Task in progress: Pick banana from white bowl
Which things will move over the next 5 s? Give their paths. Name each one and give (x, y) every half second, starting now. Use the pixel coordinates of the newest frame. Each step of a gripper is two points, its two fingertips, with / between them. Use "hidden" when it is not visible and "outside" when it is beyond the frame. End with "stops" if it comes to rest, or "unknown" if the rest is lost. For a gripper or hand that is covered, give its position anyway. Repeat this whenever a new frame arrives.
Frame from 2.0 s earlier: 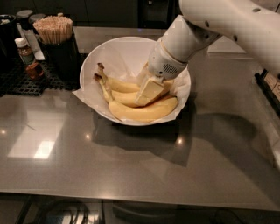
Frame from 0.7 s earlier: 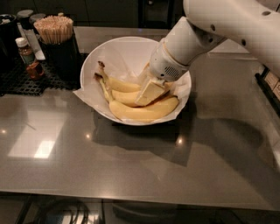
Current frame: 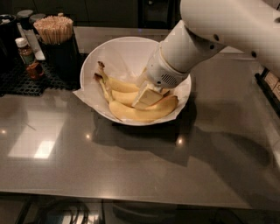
robot gripper: (137, 108)/(137, 87) (138, 108)/(139, 88) (143, 103)/(143, 84) (147, 100)/(146, 81) (145, 104)/(145, 84) (145, 106)/(144, 86) (146, 106)/(145, 87) (147, 104)/(146, 88) (147, 104)/(146, 88) (147, 104)/(146, 89) (144, 105)/(144, 89)

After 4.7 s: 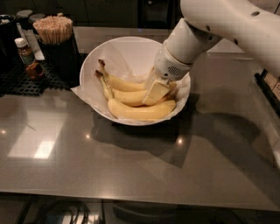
yellow banana: (134, 95) (132, 95) (130, 94) (129, 94) (128, 93) (126, 93) (125, 93) (125, 93) (125, 93) (125, 92) (125, 90)
white bowl with paper liner: (135, 81) (133, 81) (131, 81) (130, 81) (128, 80) (126, 80) (126, 80) (126, 80) (126, 80) (125, 78) (125, 77)
large yellow banana: (137, 111) (134, 110) (130, 110) (127, 110) (125, 110) (123, 109) (122, 109) (122, 109) (122, 109) (122, 108) (123, 106)
yellow banana with dark stem: (130, 85) (129, 84) (127, 83) (126, 82) (125, 82) (124, 82) (123, 82) (123, 82) (123, 82) (123, 80) (123, 79)
orange-tinted banana: (147, 103) (142, 103) (138, 102) (135, 102) (133, 102) (131, 102) (130, 102) (130, 102) (130, 102) (130, 100) (130, 98)
robot gripper: (147, 105)/(146, 89) (143, 105)/(143, 89) (138, 105)/(139, 88) (135, 105)/(137, 88) (134, 105)/(135, 88) (131, 105)/(133, 88) (130, 105)/(133, 88) (130, 105)/(133, 88) (131, 105)/(133, 88) (131, 103)/(133, 87) (131, 101)/(133, 86)

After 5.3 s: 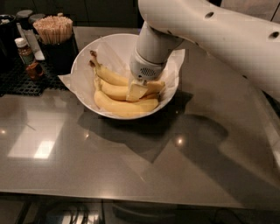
yellow banana: (125, 90) (125, 90) (125, 90) (125, 90) (125, 90) (125, 90) (124, 90) (123, 90) (119, 88) (102, 77) (95, 76)
large yellow banana: (123, 106) (122, 106) (122, 106) (122, 106) (122, 106) (122, 106) (121, 106) (120, 106) (116, 106) (114, 107) (113, 107)
orange-tinted banana: (130, 98) (130, 98) (130, 98) (130, 98) (130, 98) (130, 98) (129, 98) (128, 98) (124, 97) (122, 97) (122, 97)
robot gripper: (131, 101)/(133, 86) (131, 101)/(132, 85) (131, 101)/(132, 85) (131, 101)/(132, 85) (130, 101)/(132, 85) (130, 101)/(132, 85) (129, 101)/(131, 85) (129, 101)/(131, 85) (123, 99)/(125, 82) (111, 90)/(109, 70) (107, 91)/(106, 69)

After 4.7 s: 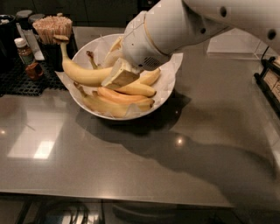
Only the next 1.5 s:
yellow banana: (96, 73) (94, 78) (93, 82) (92, 85)
robot gripper: (106, 87)/(104, 67) (108, 94)/(106, 71) (109, 100)/(108, 75) (110, 105)/(110, 77)

